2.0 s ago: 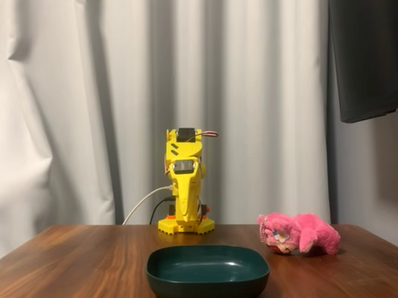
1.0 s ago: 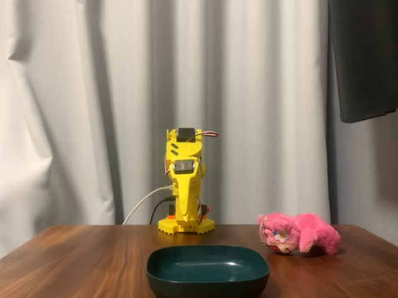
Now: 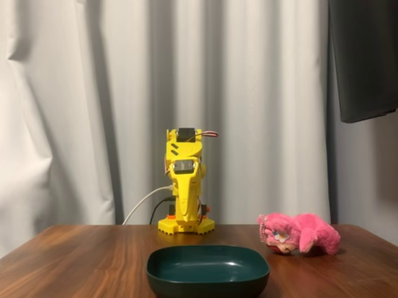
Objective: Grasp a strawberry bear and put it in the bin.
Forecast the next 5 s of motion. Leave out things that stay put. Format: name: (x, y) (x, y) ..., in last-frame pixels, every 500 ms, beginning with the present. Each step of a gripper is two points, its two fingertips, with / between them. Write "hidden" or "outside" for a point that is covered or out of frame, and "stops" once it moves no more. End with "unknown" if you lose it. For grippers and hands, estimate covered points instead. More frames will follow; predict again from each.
yellow robot gripper: (185, 215)/(187, 222) (185, 215)/(187, 222) (185, 215)/(187, 222) (180, 194)/(182, 198) (215, 174)/(214, 186) (250, 155)/(246, 174) (268, 152)/(264, 177) (264, 144)/(263, 171) (274, 192)/(264, 207) (289, 175)/(280, 199) (276, 201)/(268, 218)

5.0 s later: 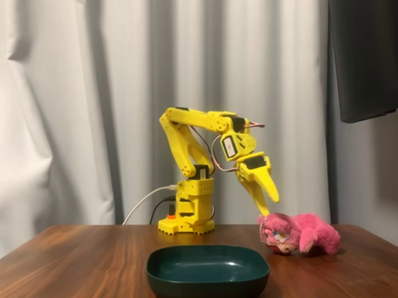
yellow robot gripper: (276, 201)/(268, 218) (278, 201)/(266, 218) (279, 187)/(269, 212) (253, 193)/(254, 218) (269, 203)/(258, 223) (282, 196)/(268, 219) (274, 189)/(268, 216) (271, 192)/(263, 219) (271, 189)/(258, 220) (278, 183)/(256, 220) (277, 174)/(253, 215)

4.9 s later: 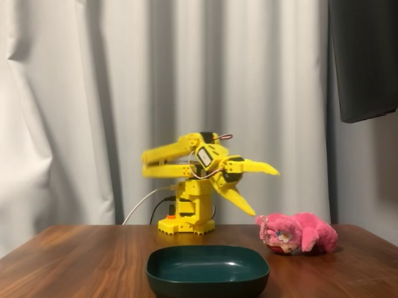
pink plush bear: (297, 233) (297, 233) (297, 233) (297, 233) (297, 233) (292, 231) (287, 230) (295, 235) stops
yellow robot gripper: (279, 174)/(254, 215) (271, 177)/(248, 217) (264, 207)/(250, 232) (288, 202)/(261, 224) (294, 207)/(264, 225) (290, 216)/(276, 222) (284, 220)/(280, 221) (292, 210)/(290, 212) (295, 192)/(282, 215) (283, 176)/(279, 205) (280, 199)/(271, 219)

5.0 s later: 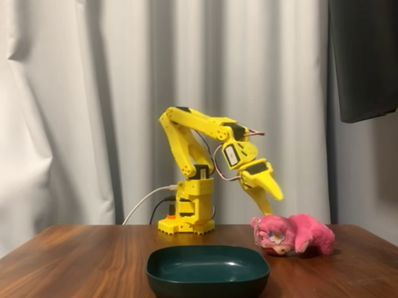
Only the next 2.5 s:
yellow robot gripper: (280, 199)/(271, 219) (278, 208)/(267, 225) (276, 217)/(262, 232) (275, 223)/(260, 235) (281, 222)/(266, 229) (284, 222)/(269, 226)

